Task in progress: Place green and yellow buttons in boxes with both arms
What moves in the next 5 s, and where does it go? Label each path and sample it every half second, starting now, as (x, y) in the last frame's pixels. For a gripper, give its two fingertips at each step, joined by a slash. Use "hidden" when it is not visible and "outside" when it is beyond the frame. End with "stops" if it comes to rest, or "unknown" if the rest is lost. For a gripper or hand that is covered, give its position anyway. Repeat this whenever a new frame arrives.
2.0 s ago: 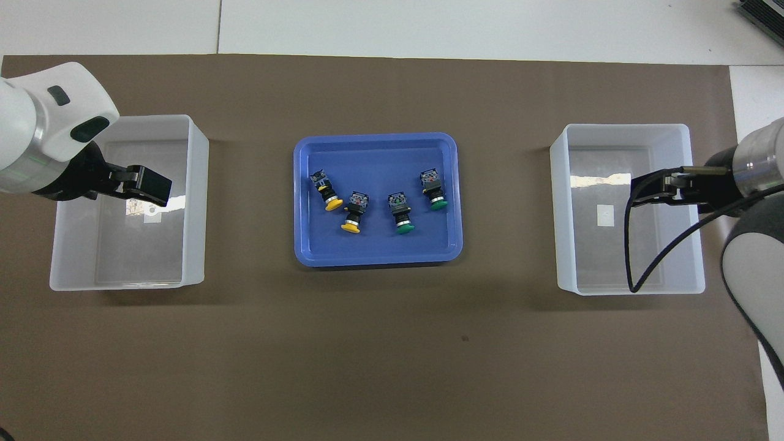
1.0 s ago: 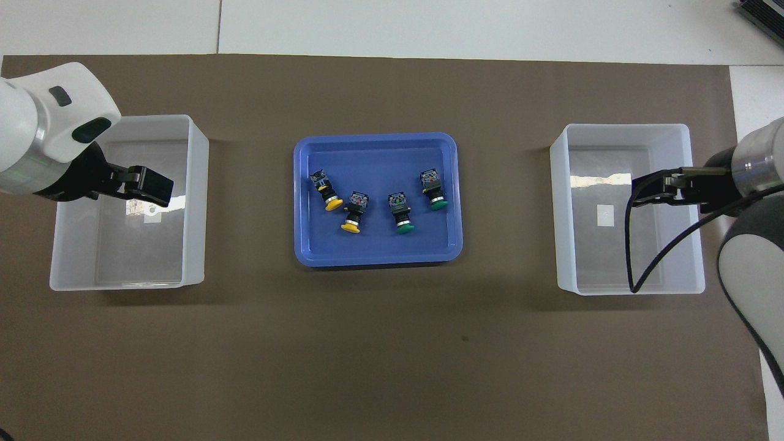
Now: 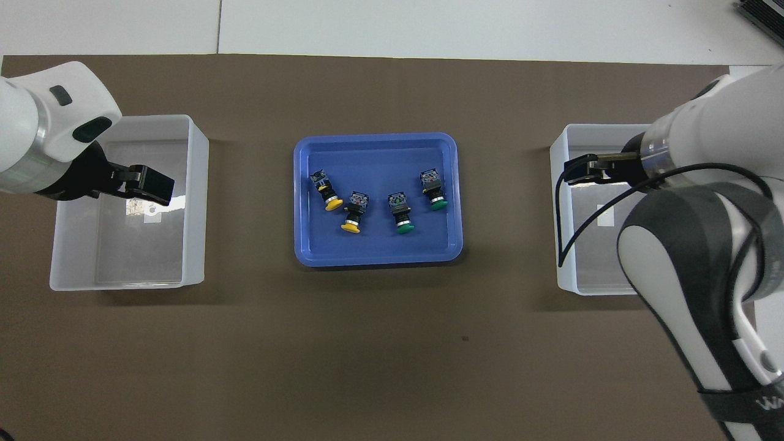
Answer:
green push button: (434, 189) (434, 189) (434, 189) hidden hidden hidden (497, 172) (564, 184) (606, 200) (623, 224) (615, 235)
robot's left gripper: (163, 196)/(98, 189) (164, 196)/(98, 190) (164, 196)/(98, 189) (164, 196)/(98, 189) (210, 192)/(147, 189) (304, 178)/(254, 187) (345, 172)/(307, 189) (345, 169)/(316, 189) (349, 176)/(323, 194) (342, 183)/(330, 191) (342, 180)/(330, 189)
robot's right gripper: (574, 175)/(520, 176) (505, 173)/(457, 179) (462, 175)/(420, 187) (450, 172)/(410, 185) (439, 177)/(415, 185) (442, 170)/(425, 175) (519, 155)/(499, 159) (601, 166)/(579, 165) (626, 195)/(605, 194) (627, 221)/(608, 220) (644, 217)/(599, 215)

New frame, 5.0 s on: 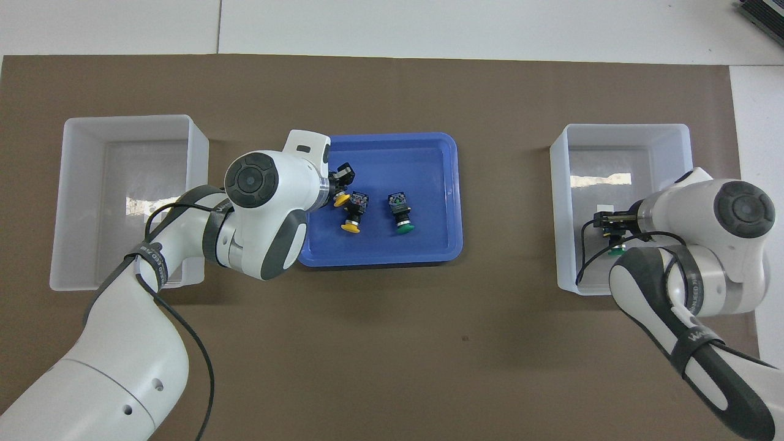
yellow push button: (337, 187) (335, 170) (216, 147) (145, 149) (139, 176) (158, 193) (160, 195) (160, 195) (160, 195) hidden (160, 195)
green push button: (401, 212) (401, 212) (401, 212) (401, 212) (401, 212) (404, 212) (409, 207) (473, 177) (510, 165) (564, 169) (619, 181)
robot's left gripper: (342, 182)/(330, 190) (327, 156)/(314, 165) (218, 140)/(202, 147) (130, 143)/(113, 143) (155, 187)/(139, 187) (173, 197)/(154, 197) (147, 173)/(105, 173) (209, 159)/(164, 160) (322, 169)/(283, 168) (367, 200)/(332, 195) (375, 216)/(346, 211)
robot's right gripper: (641, 219)/(598, 217) (659, 187)/(608, 183) (574, 170)/(524, 172) (483, 171)/(438, 173) (423, 195)/(381, 199) (421, 194)/(394, 200) (417, 193)/(400, 196) (485, 152)/(465, 153) (556, 145)/(535, 144) (622, 150)/(600, 150) (662, 165)/(641, 166)

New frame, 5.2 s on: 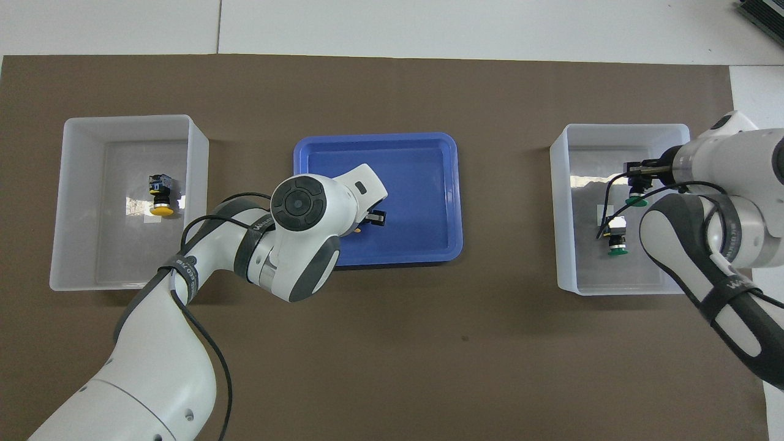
yellow push button: (355, 212) (354, 208) (324, 170) (253, 159) (160, 148) (110, 152) (109, 187) (120, 199) stops
robot's left gripper: (370, 214)/(350, 211) (365, 208)/(347, 205) (339, 169)/(319, 169) (242, 156)/(221, 157) (150, 150)/(128, 150) (114, 171)/(92, 172) (122, 195)/(102, 197) (133, 197)/(99, 200) (136, 183)/(89, 185) (143, 160)/(88, 158) (152, 179)/(86, 177)
robot's right gripper: (651, 169)/(631, 169) (641, 169)/(623, 174) (643, 165)/(608, 176) (657, 143)/(610, 151) (660, 150)/(607, 143) (701, 189)/(639, 178) (692, 189)/(630, 179) (693, 186)/(631, 176) (692, 184)/(629, 175) (686, 188)/(623, 180) (689, 194)/(624, 187)

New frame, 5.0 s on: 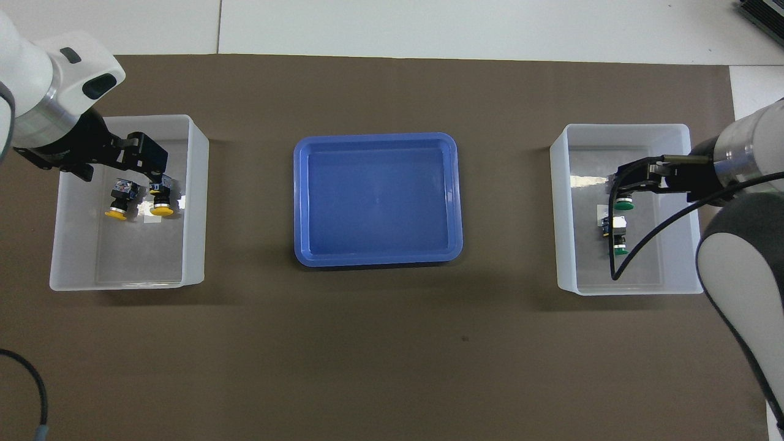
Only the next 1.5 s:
robot's left gripper: (155, 175)/(90, 174) (125, 212)/(47, 209) (160, 213)/(91, 208) (144, 208)/(74, 205)
robot's right gripper: (688, 194)/(624, 186) (701, 200)/(636, 195) stops

